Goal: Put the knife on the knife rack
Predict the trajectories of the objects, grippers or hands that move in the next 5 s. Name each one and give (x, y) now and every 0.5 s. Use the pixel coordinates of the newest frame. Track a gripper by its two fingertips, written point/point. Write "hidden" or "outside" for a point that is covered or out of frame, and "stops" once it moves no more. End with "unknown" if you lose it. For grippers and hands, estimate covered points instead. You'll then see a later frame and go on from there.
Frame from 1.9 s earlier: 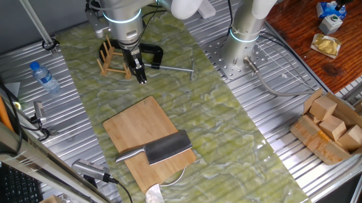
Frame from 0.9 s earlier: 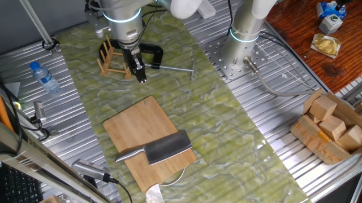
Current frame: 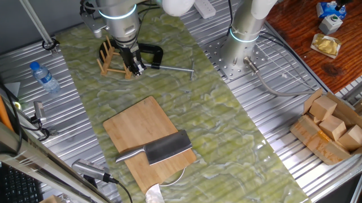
gripper: (140, 76)/(139, 75) (140, 76)/(140, 76) (140, 78)/(140, 78) (141, 77)/(141, 77) (144, 75)/(144, 75) (148, 72)/(148, 72) (149, 72)/(149, 72) (150, 72)/(150, 72) (151, 72)/(151, 72) (153, 71)/(153, 71) (154, 71)/(154, 71)

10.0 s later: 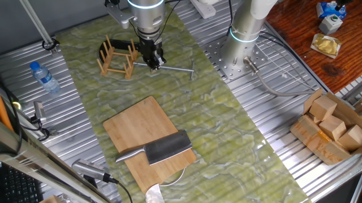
gripper: (155, 70)/(155, 70) (155, 70)/(155, 70) (155, 70)/(155, 70) (156, 71)/(156, 71) (156, 74)/(156, 74) (155, 83)/(155, 83) (155, 87)/(155, 87) (155, 91)/(155, 91) stops

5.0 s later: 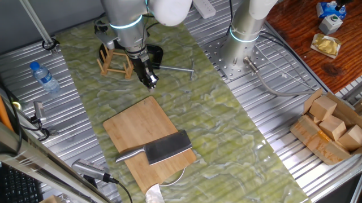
gripper: (155, 91)/(155, 91) (156, 93)/(156, 93) (163, 111)/(162, 110) (164, 122)/(162, 119) (165, 121)/(162, 118) (165, 121)/(162, 118) (164, 121)/(162, 118) (166, 123)/(162, 118) (168, 129)/(164, 123) (169, 134)/(165, 128) (170, 133)/(165, 127)

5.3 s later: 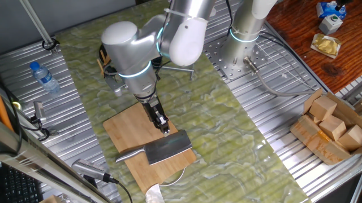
gripper: (170, 133)/(165, 127) (170, 133)/(165, 127) (169, 134)/(164, 128) (160, 144)/(156, 138) (153, 151)/(148, 145) (151, 153)/(147, 147) (150, 155)/(146, 148) (149, 154)/(146, 150) (148, 154)/(146, 150) (147, 152)/(145, 149) (145, 151)/(143, 148)

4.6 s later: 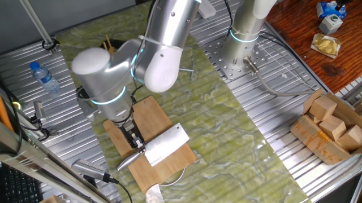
gripper: (147, 151)/(144, 148) (146, 150)/(143, 147) (142, 150)/(142, 150) (143, 156)/(139, 153) (145, 159)/(137, 149) stops

